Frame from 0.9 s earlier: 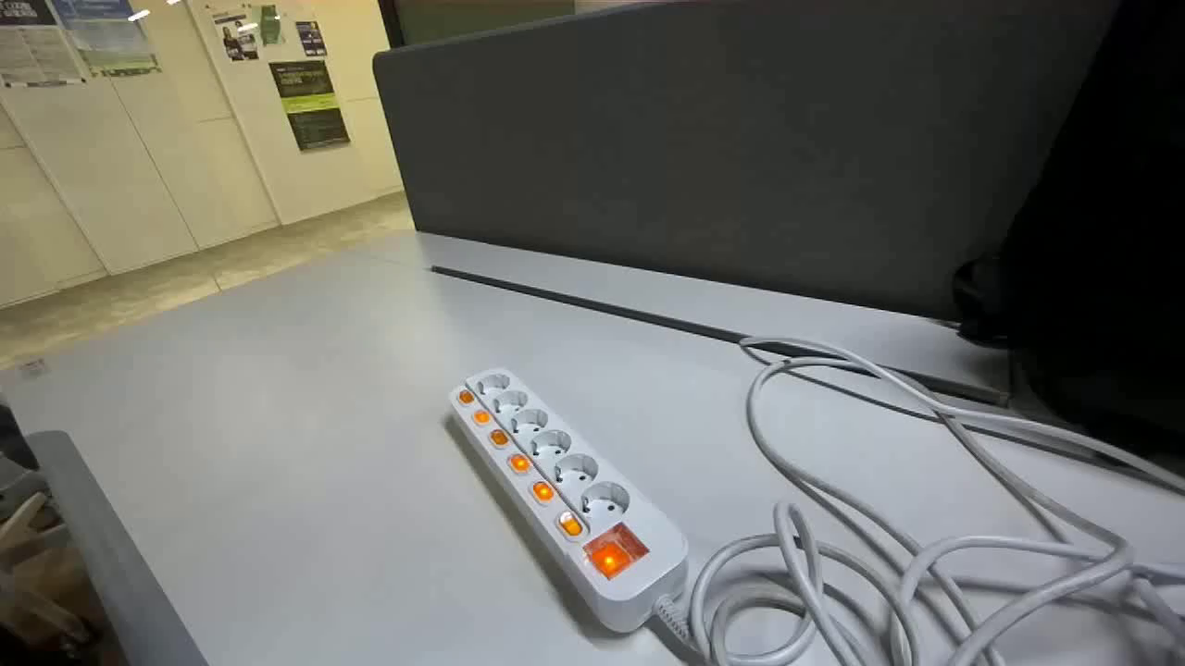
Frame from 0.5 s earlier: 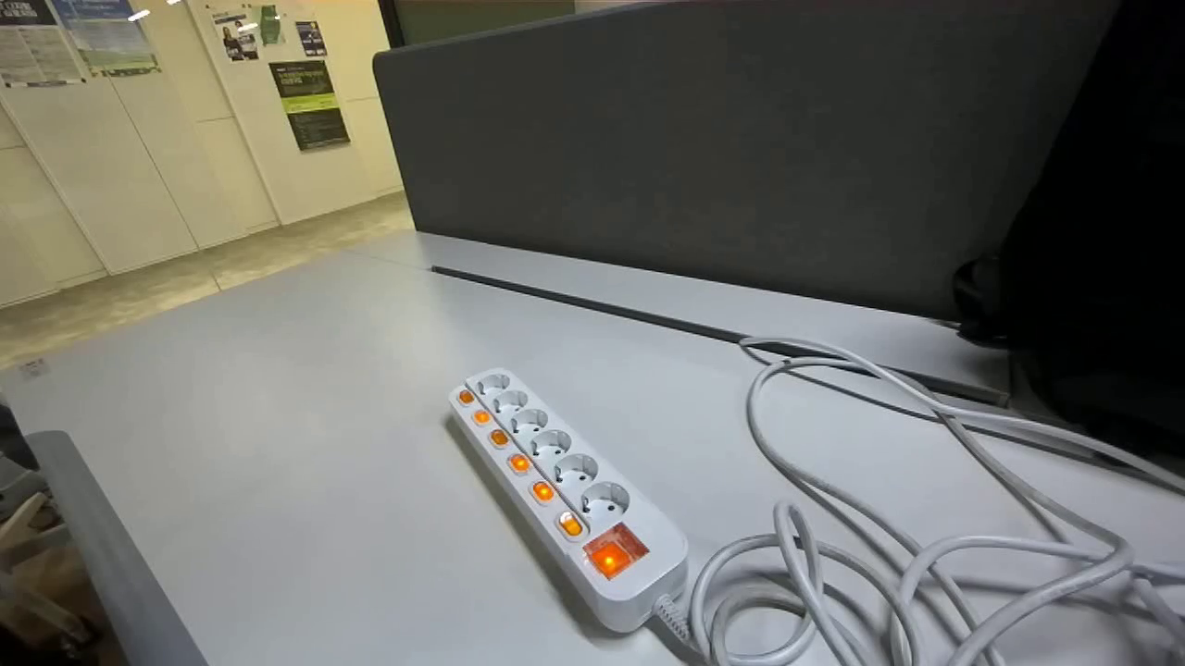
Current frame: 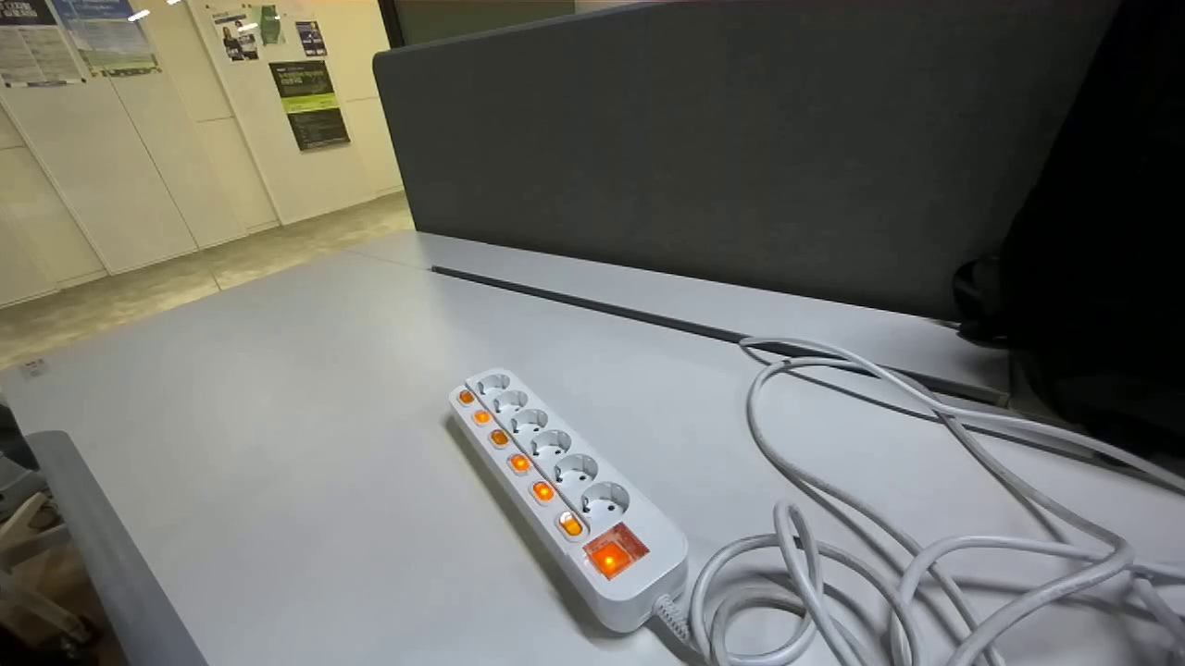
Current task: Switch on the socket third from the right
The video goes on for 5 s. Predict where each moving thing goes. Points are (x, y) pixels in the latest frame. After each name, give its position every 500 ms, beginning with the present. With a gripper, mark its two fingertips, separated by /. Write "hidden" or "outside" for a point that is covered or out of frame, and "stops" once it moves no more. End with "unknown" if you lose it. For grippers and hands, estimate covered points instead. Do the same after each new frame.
robot gripper: outside outside outside outside outside outside outside (452, 376)/(465, 379) (462, 387)/(471, 388) (469, 413)/(478, 414) (475, 429)/(482, 431)

